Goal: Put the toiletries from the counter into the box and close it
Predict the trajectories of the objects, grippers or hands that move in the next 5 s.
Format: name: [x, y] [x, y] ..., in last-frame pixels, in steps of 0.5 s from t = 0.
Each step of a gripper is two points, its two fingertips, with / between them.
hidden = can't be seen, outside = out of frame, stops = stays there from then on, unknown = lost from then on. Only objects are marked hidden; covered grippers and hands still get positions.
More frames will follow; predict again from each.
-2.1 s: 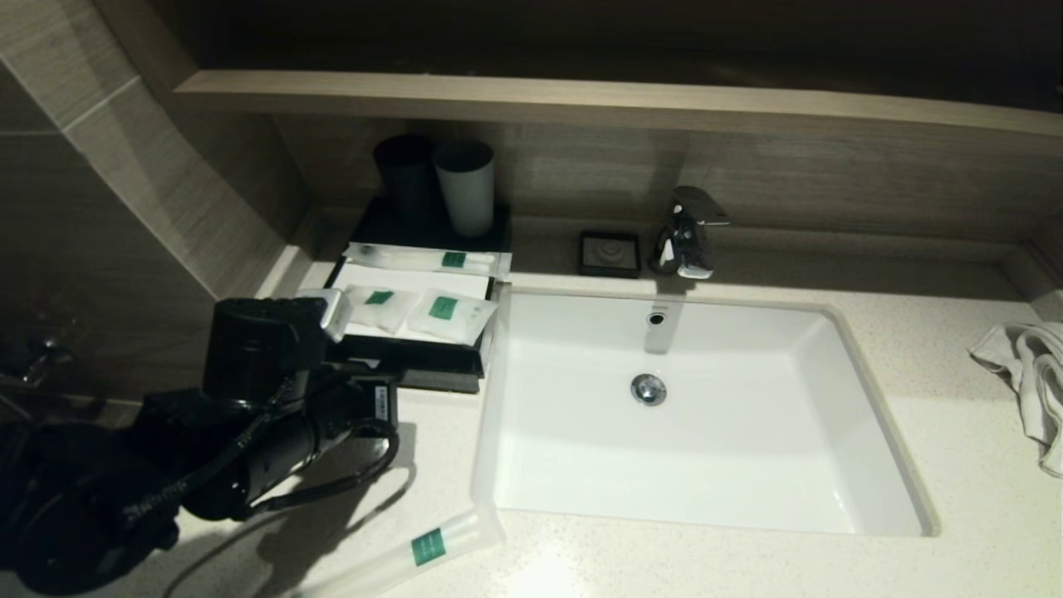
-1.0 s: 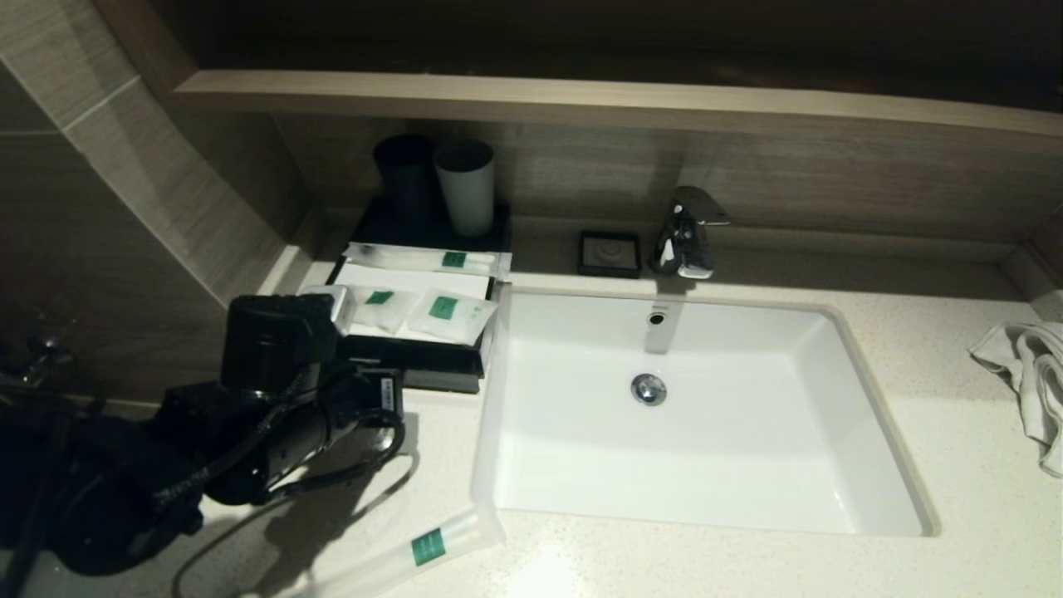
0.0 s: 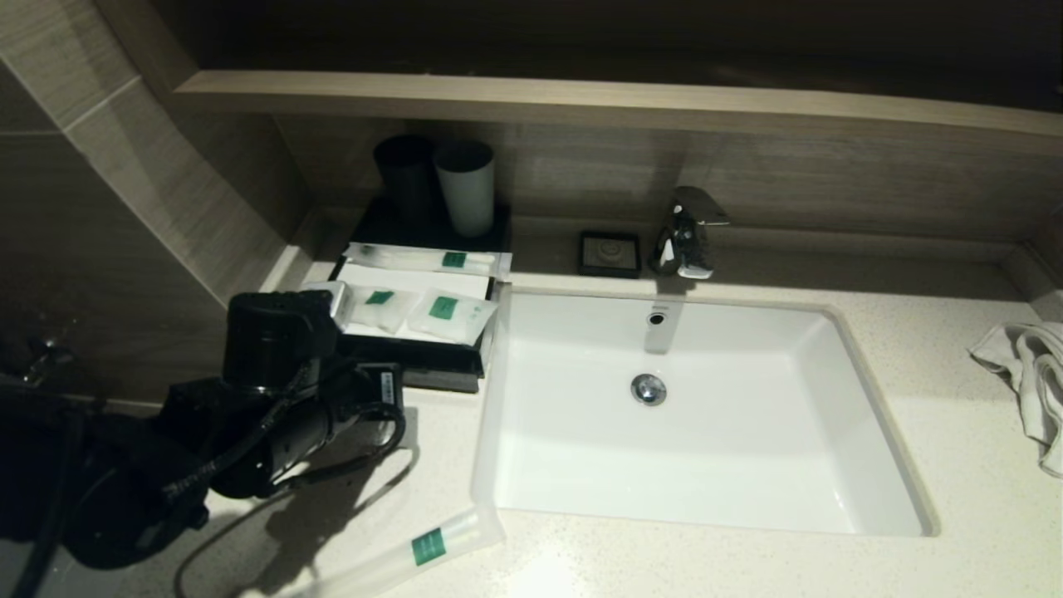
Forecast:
black box drawer: [407, 329] [407, 329] [407, 329] [407, 329] [404, 334] [402, 341] [397, 352] [389, 372] stops
robot's left gripper: [382, 368]/[384, 368] [380, 363]/[382, 363] [382, 363]/[384, 363] [385, 365]/[386, 365] [384, 367]/[386, 367] [377, 377]/[379, 377] [367, 390]/[369, 390] [354, 414]/[356, 414] [342, 425]/[344, 426] [335, 433]/[337, 433] [328, 418]/[330, 418]

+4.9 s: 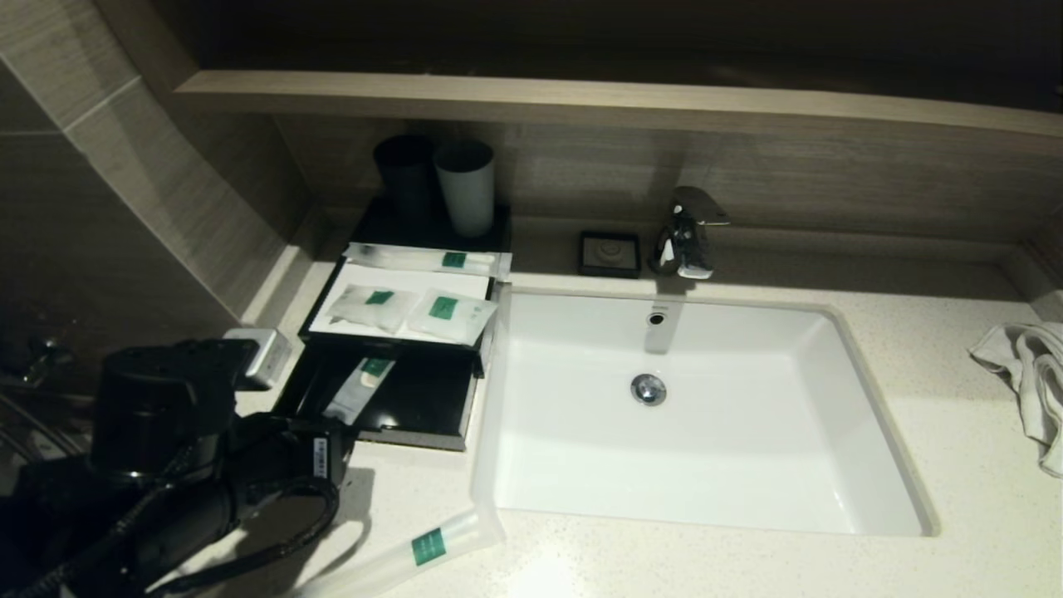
robot's left gripper: [329, 422]/[331, 423] [332, 395]/[334, 395] [352, 389]/[354, 389] [358, 399]/[360, 399] [359, 408]/[361, 409] [354, 425]/[356, 426] [351, 438]/[353, 438] [352, 418]/[355, 418] [332, 388]/[335, 388] [284, 389]/[286, 389] [232, 495]/[235, 497]

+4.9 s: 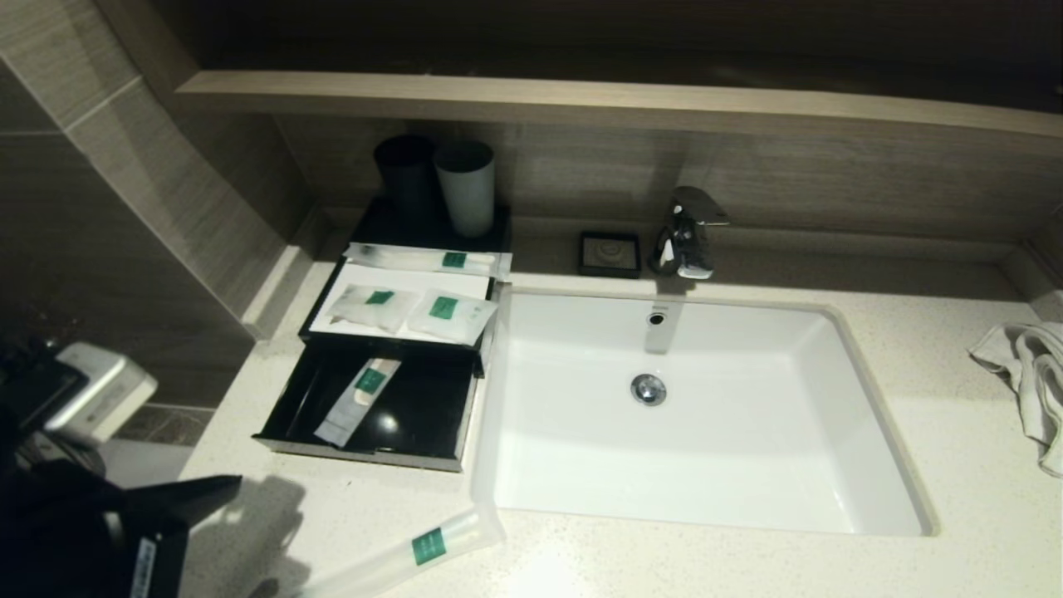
robot's left gripper: [233, 477]/[235, 478] [246, 541]/[248, 543] [260, 568]/[261, 571] [276, 580]/[278, 582] outside outside [320, 584]/outside [302, 551]/outside [296, 543]/outside [294, 548]/outside [297, 546]/outside

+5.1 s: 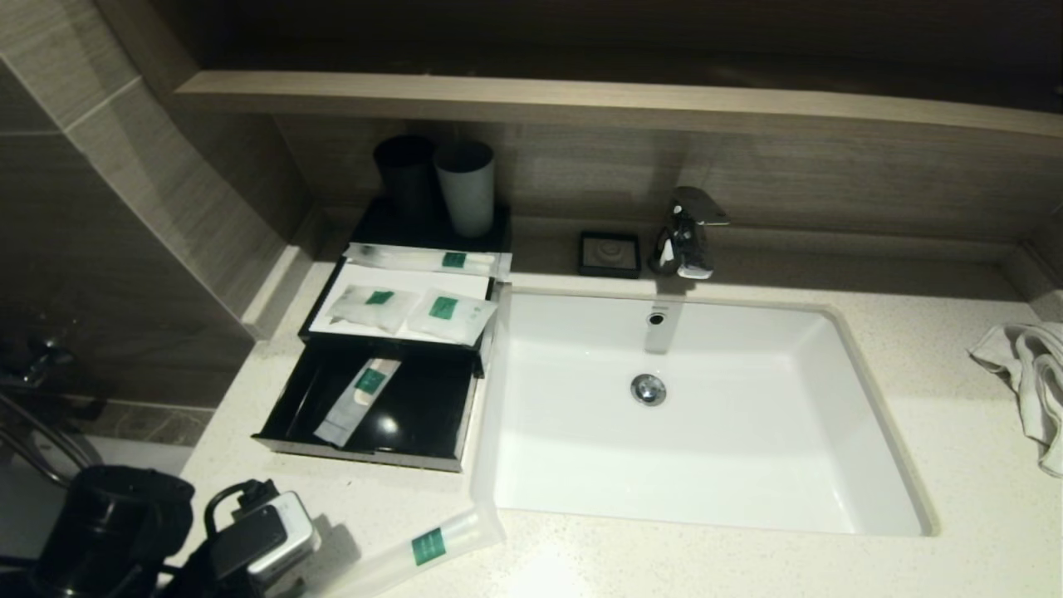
long white toiletry packet: [397, 561] [397, 561] [397, 561] [397, 561] [397, 560] [396, 555] [396, 550] [393, 535] [388, 502] [362, 447] [312, 419]
robot's left gripper: [297, 547]/outside [296, 544]/outside [286, 542]/outside [286, 547]/outside [288, 550]/outside [298, 574]/outside outside [309, 593]/[310, 595] [304, 564]/[305, 567] [285, 509]/[287, 511] [248, 489]/[250, 490]

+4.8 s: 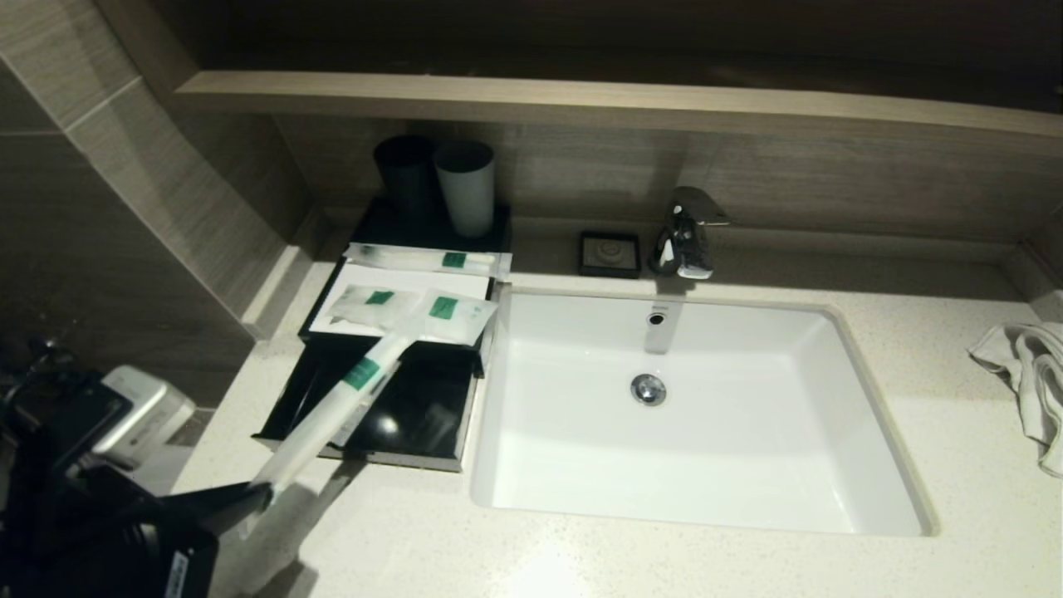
long white toiletry packet: [327, 417] [290, 422] [306, 419] [328, 413] [352, 394] [371, 374] [382, 364] stops
robot's left gripper: [259, 485]/[261, 487] [228, 490]/[231, 491] [232, 491]/[235, 491] [276, 465]/[279, 465] [317, 433]/[320, 433] [347, 404]/[349, 404] [364, 394]/[367, 394] [373, 392]/[375, 392] [353, 391]/[396, 390] [324, 368]/[399, 364] [308, 324]/[398, 316]

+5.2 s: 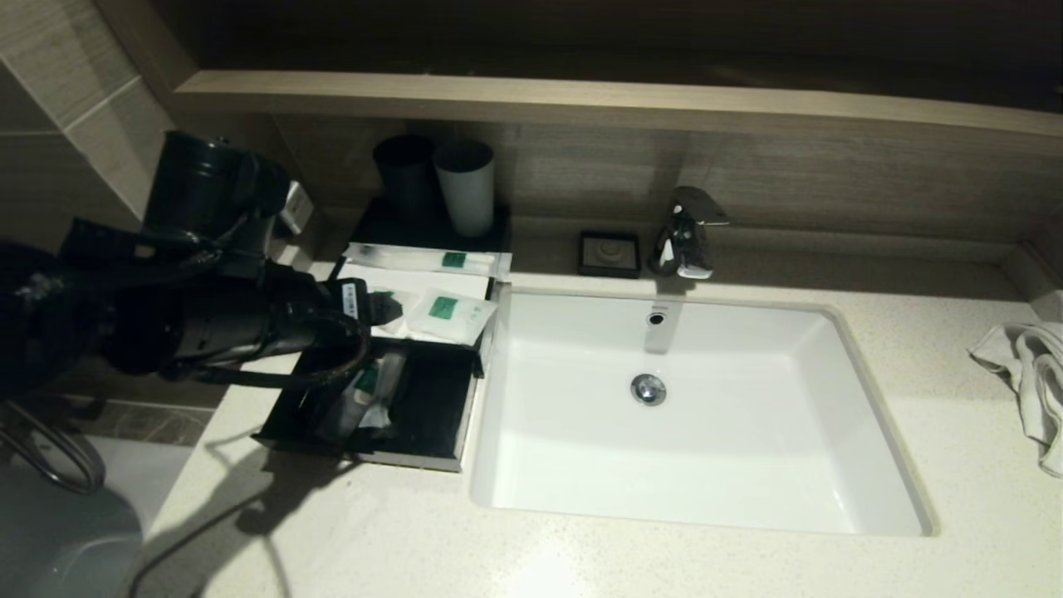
robot's left gripper: [306, 317]/[397, 308] [329, 300]/[367, 295] [350, 294]/[352, 294] [353, 292]/[356, 292] [354, 295]/[356, 295] [365, 294]/[367, 294] [331, 292]/[383, 287] [308, 302]/[385, 295] [313, 308]/[397, 301] [318, 311]/[397, 304] [347, 312]/[359, 311]

